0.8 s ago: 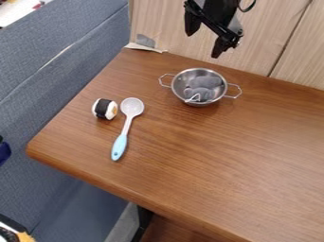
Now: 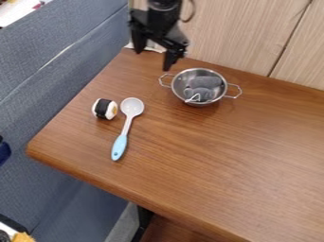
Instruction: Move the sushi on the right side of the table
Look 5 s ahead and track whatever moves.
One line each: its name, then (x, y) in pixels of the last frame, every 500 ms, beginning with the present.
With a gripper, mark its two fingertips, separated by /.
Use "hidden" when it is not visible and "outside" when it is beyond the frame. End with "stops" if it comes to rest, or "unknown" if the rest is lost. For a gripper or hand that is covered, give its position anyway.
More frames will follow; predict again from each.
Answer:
black and white sushi toy: (105, 109) (105, 109) (104, 109) (104, 108) (104, 108) (115, 94) (147, 86) (211, 86) (226, 100) (229, 116) (232, 133)
robot gripper: (138, 53)/(166, 70) (101, 80)/(129, 91) (97, 91)/(123, 99) (94, 102)/(117, 108) (91, 113)/(111, 117) (103, 98)/(123, 103) (135, 89)/(155, 95) (198, 86)/(220, 96) (211, 97)/(233, 111) (212, 111)/(235, 129) (212, 124)/(236, 148)

